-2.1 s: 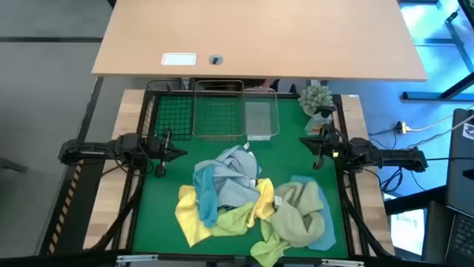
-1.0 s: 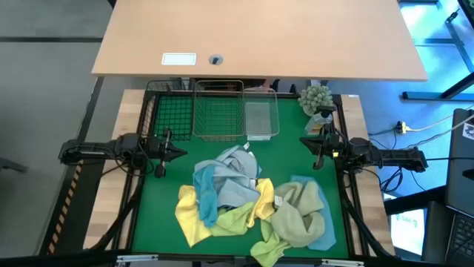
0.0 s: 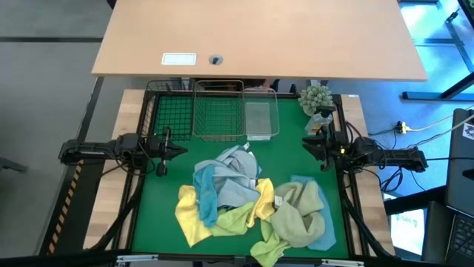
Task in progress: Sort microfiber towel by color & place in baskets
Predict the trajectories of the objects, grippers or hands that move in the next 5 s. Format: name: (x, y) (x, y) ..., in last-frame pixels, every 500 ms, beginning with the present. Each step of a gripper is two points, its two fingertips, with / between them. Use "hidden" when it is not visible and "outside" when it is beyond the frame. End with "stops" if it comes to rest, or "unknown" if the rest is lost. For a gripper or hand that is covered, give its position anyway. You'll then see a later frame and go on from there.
sage green towel: (298, 214) (298, 214) (298, 214) (298, 214) (298, 214) (298, 214) (298, 214) (298, 214) (288, 202) (264, 164) (261, 127)
robot's right gripper: (303, 145)/(302, 140) (302, 151)/(300, 141) (289, 170)/(286, 161) (286, 194)/(281, 186) (285, 209)/(280, 200) (287, 208)/(281, 198) (287, 209)/(281, 200) (286, 208)/(286, 207) (277, 192)/(277, 191) (268, 143)/(268, 143) (272, 77)/(272, 76)

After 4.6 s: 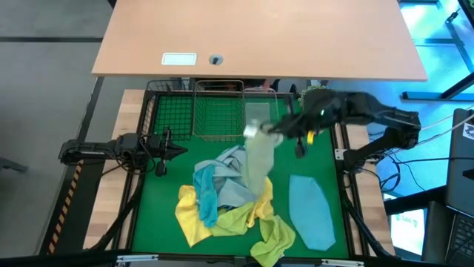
sage green towel: (258, 155) (262, 120) (261, 95) (256, 109) (261, 118) stops
robot's left gripper: (187, 151)/(187, 151) (187, 151)/(187, 151) (187, 151)/(187, 151) (187, 151)/(187, 151) (187, 151)/(187, 151) (187, 151)/(187, 151) (187, 151)/(187, 151) (187, 151)/(187, 151) (186, 139)/(186, 142) (178, 128)/(177, 133) (201, 151)/(199, 158)
robot's right gripper: (267, 130)/(267, 130) (275, 66)/(275, 66) (263, 72)/(263, 72) (262, 95)/(262, 95) (262, 104)/(262, 104) (263, 112)/(263, 111) (267, 110)/(268, 102) (262, 107)/(263, 97) (258, 136)/(259, 125) (261, 173)/(260, 160) (270, 178)/(269, 165)

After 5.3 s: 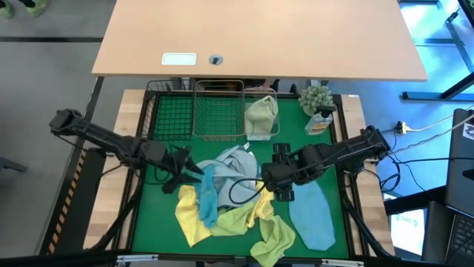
teal towel: (206, 194) (206, 194) (206, 194) (206, 182) (206, 162) (206, 142) (180, 103) (173, 99) (170, 111) stops
robot's left gripper: (204, 176)/(201, 182) (207, 187)/(204, 195) (208, 190)/(207, 197) (210, 194)/(210, 194) (212, 173)/(212, 173) (192, 121)/(192, 121) (166, 74)/(166, 74) (167, 77)/(167, 77) (169, 89)/(169, 89) (168, 87)/(172, 90) (176, 94)/(180, 97)
robot's right gripper: (272, 179)/(271, 166) (271, 178)/(271, 165) (271, 178)/(271, 165) (274, 176)/(273, 163) (280, 175)/(281, 163) (281, 176)/(282, 165) (276, 178)/(277, 167) (276, 179)/(277, 167) (278, 184)/(278, 173) (280, 188)/(280, 176) (294, 200)/(296, 189)

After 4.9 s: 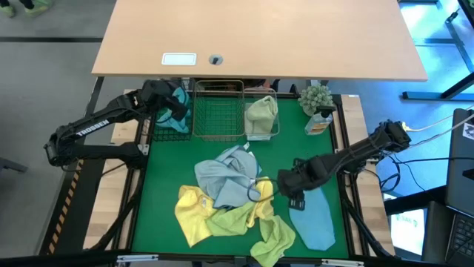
sky blue towel: (312, 213) (312, 213) (311, 211) (305, 209) (293, 199) (247, 157) (234, 131) (234, 126) (235, 126) (235, 126) (223, 116)
robot's left gripper: (175, 92)/(179, 96) (176, 94)/(181, 98) (176, 94)/(181, 98) (182, 97)/(186, 101) (190, 112)/(192, 118) (195, 139)/(195, 145) (197, 136)/(197, 142) (211, 123)/(212, 129) (223, 124)/(225, 130) (226, 126)/(226, 127) (221, 116)/(221, 116)
robot's right gripper: (290, 196)/(291, 185) (309, 209)/(310, 199) (310, 207)/(311, 197) (307, 201)/(307, 200) (292, 190)/(292, 190) (252, 149)/(252, 149) (238, 116)/(238, 115) (238, 113)/(238, 112) (238, 113)/(238, 112) (238, 113)/(238, 112) (237, 119)/(238, 110)

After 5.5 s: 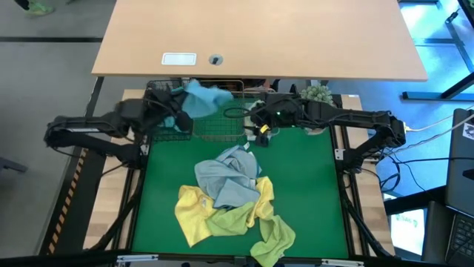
sky blue towel: (202, 99) (173, 93) (170, 107) (172, 112) (171, 115) stops
robot's left gripper: (188, 88)/(188, 88) (159, 79)/(159, 79) (157, 96)/(157, 96) (158, 100)/(160, 101) (156, 99)/(164, 102) (180, 98)/(186, 102) (209, 134)/(209, 141) (227, 160)/(227, 168) (228, 169)/(228, 177) (222, 167)/(222, 174) (224, 169)/(224, 169)
robot's right gripper: (243, 126)/(245, 115) (249, 136)/(249, 126) (249, 144)/(248, 133) (250, 163)/(248, 153) (258, 179)/(254, 168) (263, 180)/(260, 169) (265, 181)/(263, 170) (271, 194)/(269, 182) (275, 201)/(272, 190) stops

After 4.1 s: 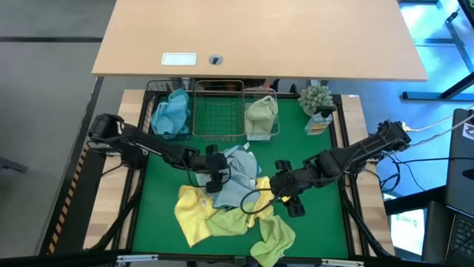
pale gray-blue towel: (228, 184) (228, 180) (228, 175) (220, 158) (201, 123) (173, 88) (169, 99) (171, 113) stops
robot's left gripper: (227, 166)/(228, 174) (222, 167)/(222, 174) (225, 167)/(225, 167) (221, 140)/(221, 140) (199, 103)/(199, 103) (155, 66)/(155, 66) (153, 86)/(153, 86) (162, 97)/(162, 97) (171, 101)/(171, 101) (170, 99)/(175, 101) (173, 100)/(179, 103)
robot's right gripper: (275, 202)/(272, 190) (275, 201)/(272, 190) (275, 201)/(272, 190) (274, 199)/(271, 187) (274, 199)/(271, 187) (274, 199)/(271, 187) (274, 199)/(271, 187) (274, 199)/(271, 187) (273, 199)/(272, 188) (274, 201)/(273, 189) (278, 214)/(276, 203)

